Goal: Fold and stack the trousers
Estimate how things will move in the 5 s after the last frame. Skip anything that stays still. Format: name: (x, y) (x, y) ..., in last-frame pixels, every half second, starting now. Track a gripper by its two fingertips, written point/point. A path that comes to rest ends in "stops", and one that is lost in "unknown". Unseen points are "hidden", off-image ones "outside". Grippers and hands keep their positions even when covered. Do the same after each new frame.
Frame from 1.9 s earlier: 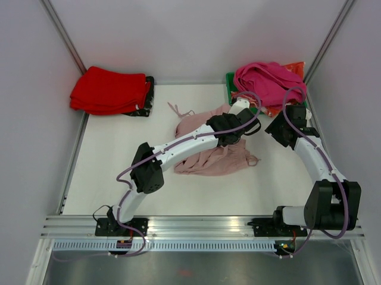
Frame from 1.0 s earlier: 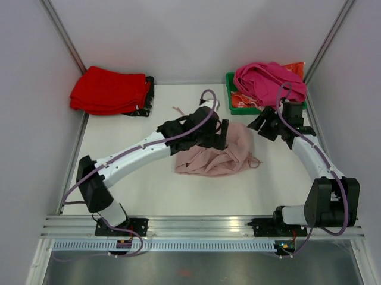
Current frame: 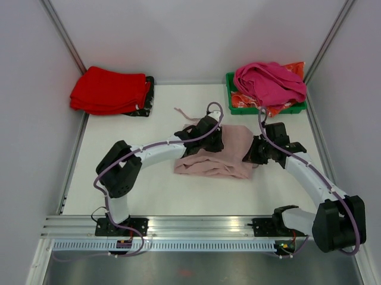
robot's left gripper: (223, 147)/(223, 147) (230, 172)/(230, 172) (225, 168)/(225, 168) (213, 164)/(213, 164) (213, 175)/(213, 175) (186, 129)/(197, 127) (178, 135)/(186, 132) (184, 134)/(192, 131) (172, 131)/(187, 130) (175, 150)/(189, 149) (182, 145)/(194, 144)
robot's right gripper: (243, 160)/(243, 160) (253, 148)/(253, 148) (244, 149)/(245, 150) (244, 147)/(244, 147) (234, 149)/(235, 149) (231, 137)/(233, 138) (234, 136)/(236, 136) (237, 143)/(239, 144) (247, 140)/(263, 148) (238, 150)/(252, 156) (230, 148)/(239, 152)

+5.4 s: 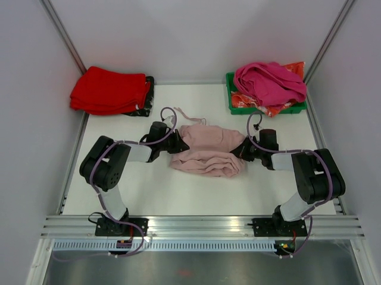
pale pink drawstring trousers: (210, 150) (185, 113) (163, 100) (143, 94) (126, 89) (103, 80) stops
robot's left gripper: (188, 148)/(188, 148) (168, 114)/(168, 114) (121, 78)/(121, 78) (108, 80)/(108, 80) (100, 83)/(100, 83) (77, 79)/(77, 79) (70, 78)/(88, 71) (106, 83)/(120, 69) (138, 101)/(141, 85) (137, 95)/(137, 79) (129, 94)/(127, 79)
robot's right gripper: (231, 154)/(231, 154) (215, 122)/(215, 122) (170, 82)/(170, 82) (152, 90)/(152, 90) (146, 92)/(154, 93) (166, 86)/(176, 88) (163, 98)/(173, 99) (188, 84)/(198, 86) (208, 88)/(220, 92) (207, 92)/(218, 96) (207, 97)/(217, 102)

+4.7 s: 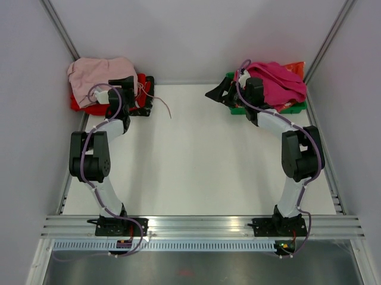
pale pink drawstring trousers: (103, 81) (103, 81) (103, 81) (103, 81) (103, 82) (104, 82) (105, 84) (108, 86) stops
robot's left gripper: (133, 93)/(132, 77) (127, 96)/(126, 80) (129, 101)/(128, 85) (129, 89)/(128, 79) (128, 88)/(128, 75) (129, 89)/(128, 80) (130, 89)/(130, 89) (133, 91)/(133, 91) (136, 96)/(139, 83) (103, 73)/(108, 63) (107, 89)/(113, 82)
robot's right gripper: (207, 95)/(217, 99) (207, 97)/(217, 101) (206, 98)/(216, 103) (204, 100)/(214, 105) (203, 101)/(213, 106) (201, 103)/(211, 108) (201, 103)/(211, 108) (200, 105)/(209, 110) (198, 106)/(208, 111) (198, 108)/(209, 112) (200, 107)/(211, 109)

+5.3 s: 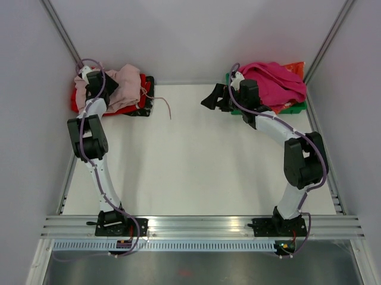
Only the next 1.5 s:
robot's left gripper: (107, 91)/(115, 82) (109, 65)/(123, 58) (114, 97)/(134, 95) (113, 136)/(134, 135)
robot's right gripper: (202, 103)/(215, 104) (224, 91)/(241, 91) (250, 107)/(270, 107) (257, 128)/(276, 129)

